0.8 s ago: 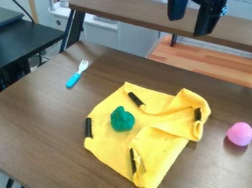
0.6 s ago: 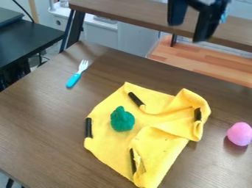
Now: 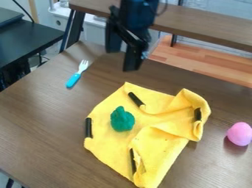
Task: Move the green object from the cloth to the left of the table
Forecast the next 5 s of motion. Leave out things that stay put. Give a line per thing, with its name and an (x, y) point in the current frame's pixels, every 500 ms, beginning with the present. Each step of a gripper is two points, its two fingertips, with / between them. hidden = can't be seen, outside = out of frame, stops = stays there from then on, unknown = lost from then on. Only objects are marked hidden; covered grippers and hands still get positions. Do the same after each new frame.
green plush toy: (122, 119) (122, 119) (122, 119) (122, 119) (122, 119) (123, 120) (124, 116) (116, 99) (75, 77) (49, 77) (33, 83)
black robot gripper: (113, 51)/(131, 69) (107, 68)/(119, 86) (111, 86)/(115, 105) (114, 95)/(116, 115) (118, 102)/(120, 119) (120, 109)/(121, 120) (120, 110)/(121, 116) (111, 91)/(111, 97) (70, 69)/(69, 75) (46, 69)/(45, 75) (31, 75)/(30, 81)

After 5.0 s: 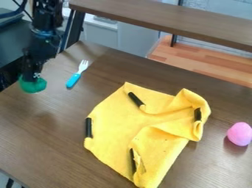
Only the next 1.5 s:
green plush toy: (33, 83) (38, 90) (38, 98) (35, 97)
black robot gripper: (31, 75)/(30, 81) (36, 79)/(36, 87) (35, 76)/(34, 91) (37, 76)/(38, 93)

